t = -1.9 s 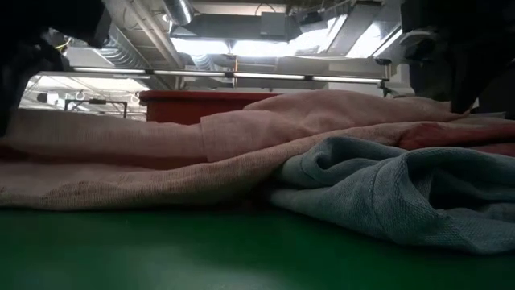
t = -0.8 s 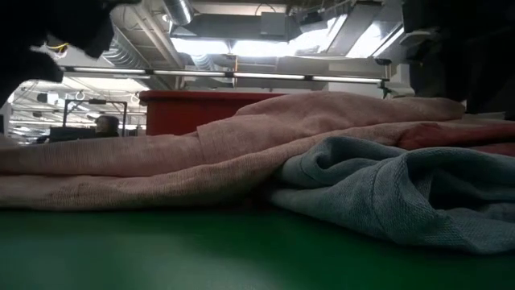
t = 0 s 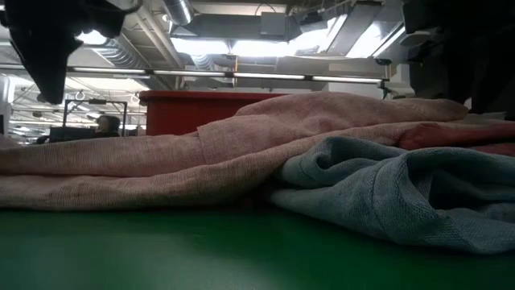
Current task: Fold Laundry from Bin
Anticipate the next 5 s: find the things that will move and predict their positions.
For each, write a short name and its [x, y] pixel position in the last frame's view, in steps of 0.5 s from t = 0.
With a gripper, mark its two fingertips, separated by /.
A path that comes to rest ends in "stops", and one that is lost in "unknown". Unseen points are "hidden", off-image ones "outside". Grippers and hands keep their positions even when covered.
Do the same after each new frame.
robot's left gripper: [54, 103]/[57, 104] [6, 136]/[9, 143] [15, 140]/[23, 146] [29, 144]/[40, 149] [13, 155]/[25, 161] [9, 159]/[10, 160] outside outside outside outside outside

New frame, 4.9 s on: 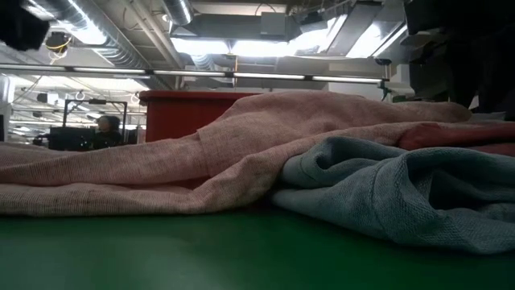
robot's right gripper: [490, 111]/[463, 113] [490, 110]/[463, 113] [490, 110]/[463, 113] [491, 111]/[466, 114] [507, 115]/[484, 116] outside/[505, 115] outside [472, 100]/[455, 94] [442, 105]/[423, 99] [447, 111]/[424, 108] [449, 113]/[433, 112]

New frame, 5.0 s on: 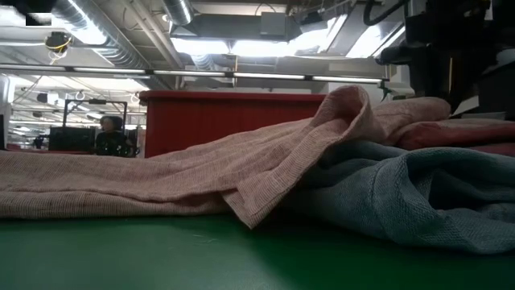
pink woven cloth: [232, 163] [233, 162] [237, 160] [239, 167] stops
robot's left gripper: outside [80, 65]/[89, 59] [186, 90]/[194, 80] [96, 202]/[103, 195] [93, 206]/[100, 199] [95, 205]/[103, 199] [149, 162]/[153, 149] [250, 7]/outside [302, 105]/[303, 88] [287, 165]/[288, 162] [293, 175]/[297, 170]
robot's right gripper: [449, 113]/[433, 112] [453, 110]/[451, 110] [497, 131]/[496, 131] [510, 140]/[500, 140] outside/[505, 109] [443, 125]/[434, 122] [507, 166]/[492, 163] stops

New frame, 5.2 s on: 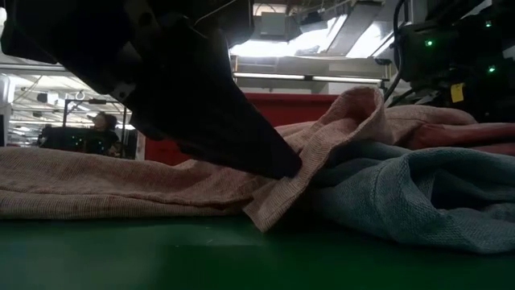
pink woven cloth: [242, 169] [243, 169] [245, 168] [245, 168] [245, 168] [247, 163] [251, 153] [256, 144] [257, 126] [257, 115] [256, 115]
blue-grey woven cloth: [410, 193] [410, 193] [410, 193] [410, 193] [410, 193] [414, 193] [419, 193] [424, 193] stops
robot's left gripper: [293, 175]/[297, 169] [298, 169]/[303, 163] [307, 159]/[313, 151] [306, 160]/[313, 150] [304, 166]/[316, 150] [287, 209]/[297, 203] [287, 231]/[290, 235] [377, 114]/[378, 112] outside outside outside
robot's right gripper: [507, 167]/[491, 163] [507, 167]/[491, 163] [507, 167]/[491, 163] [507, 167]/[492, 163] [507, 167]/[492, 163] [508, 167]/[492, 163] [501, 153]/[486, 151] [460, 129]/[450, 130] [455, 119]/[444, 121] [443, 87]/[433, 92] [465, 7]/[443, 29]

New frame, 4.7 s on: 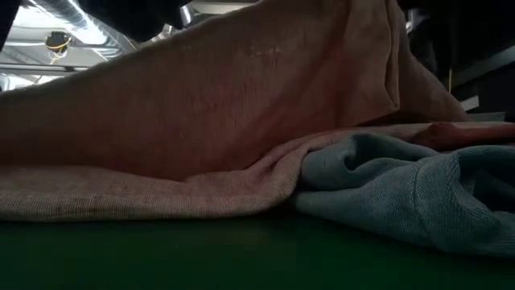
pink woven cloth: [256, 114] [257, 115] [257, 115] [257, 115] [257, 115] [257, 115] [257, 115] [268, 116] [278, 117] [296, 123] [305, 125]
robot's right gripper: [460, 62]/[444, 75] outside outside/[491, 10] outside/[459, 9] [427, 43]/[410, 66] outside/[408, 9] [411, 27]/[406, 59] [364, 55]/[368, 78] [397, 44]/[396, 49] outside outside

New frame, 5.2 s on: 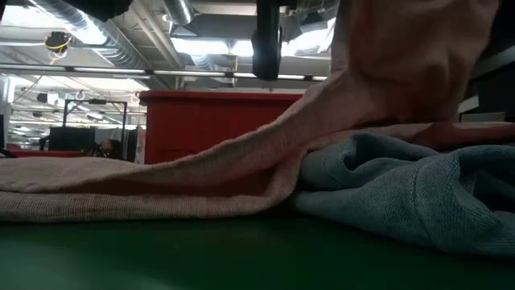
pink woven cloth: [304, 124] [305, 119] [309, 121] [309, 130] [291, 141] [273, 152] [266, 158] [262, 161] [262, 162] [256, 174] [257, 169]
robot's left gripper: outside outside outside outside [374, 32]/[375, 29] [352, 76]/[355, 72] [338, 90]/[355, 73] [318, 90]/[337, 74] [321, 81]/[341, 64] [320, 160]/[341, 150] [306, 148]/[325, 136]
robot's right gripper: outside outside outside outside [430, 33]/[430, 33] [419, 71]/[418, 71] [418, 71]/[416, 71] [403, 70]/[396, 66] [440, 76]/[427, 79] [502, 150]/[478, 149] [513, 148]/[487, 146]

